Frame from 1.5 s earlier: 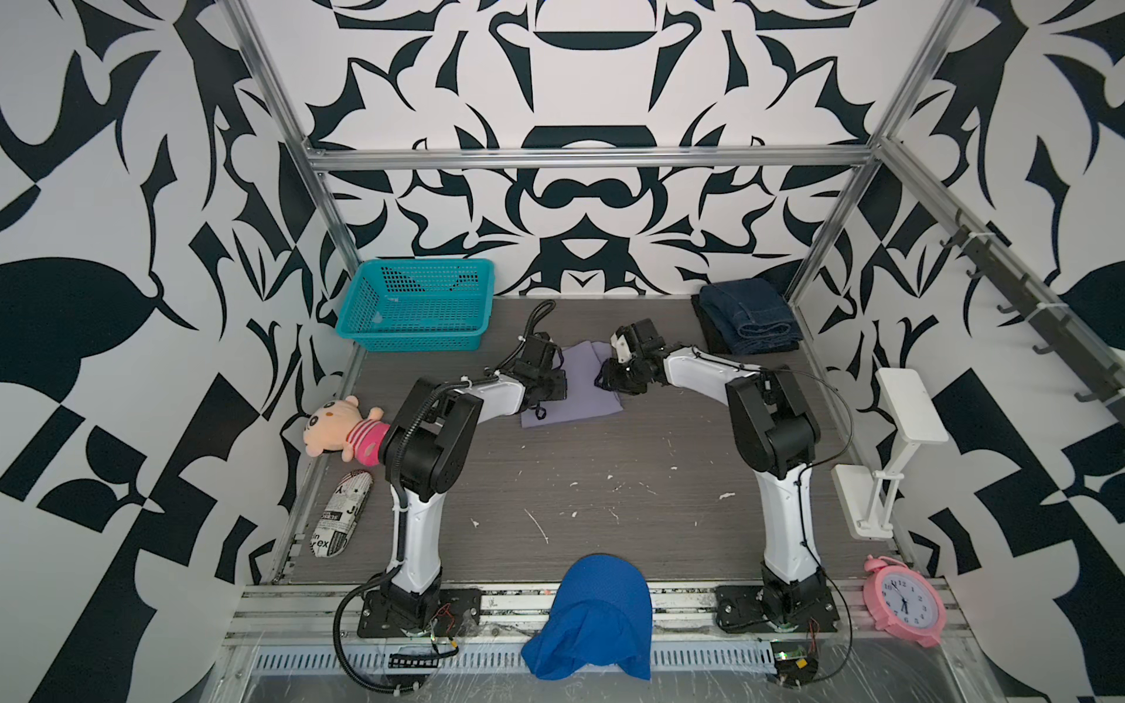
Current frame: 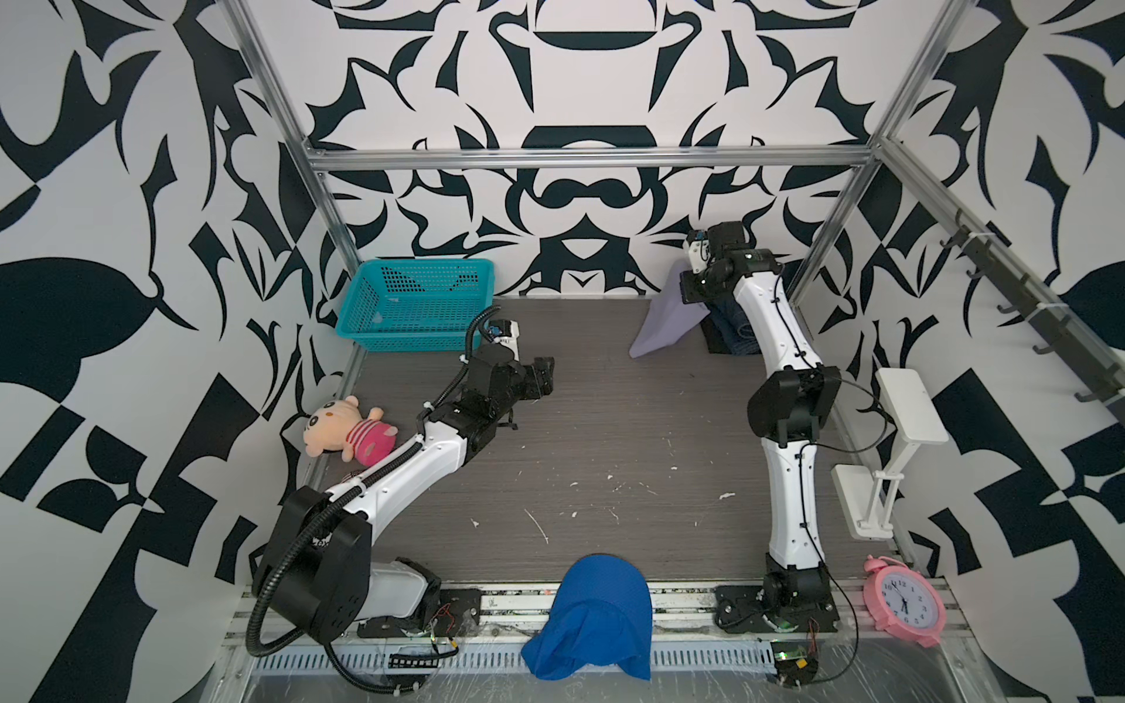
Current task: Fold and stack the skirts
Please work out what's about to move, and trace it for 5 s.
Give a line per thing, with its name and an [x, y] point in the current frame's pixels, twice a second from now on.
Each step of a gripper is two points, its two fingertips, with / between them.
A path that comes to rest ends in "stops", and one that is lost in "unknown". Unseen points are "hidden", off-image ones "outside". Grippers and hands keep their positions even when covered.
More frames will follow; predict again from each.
lavender skirt: [672, 313] [700, 296] [714, 289] [717, 293] [752, 287] [749, 297] stops
left gripper: [552, 360]/[552, 388] [549, 360]/[549, 390] [547, 361]/[546, 391] [547, 363]/[546, 393] [551, 360]/[550, 390] [553, 359]/[551, 389] [557, 353]/[556, 385] [541, 360]/[544, 392] [503, 375]/[510, 407] [459, 393]/[470, 424] [439, 398]/[452, 428]
right gripper: [684, 281]/[687, 292] [715, 269]/[718, 280] [730, 272]/[734, 282] [735, 291]/[740, 300] [785, 290]/[787, 301] [781, 287]/[786, 307] [777, 283]/[786, 304] [800, 311]/[796, 333] [778, 352]/[770, 374] [739, 377]/[733, 403] [715, 402]/[709, 430]

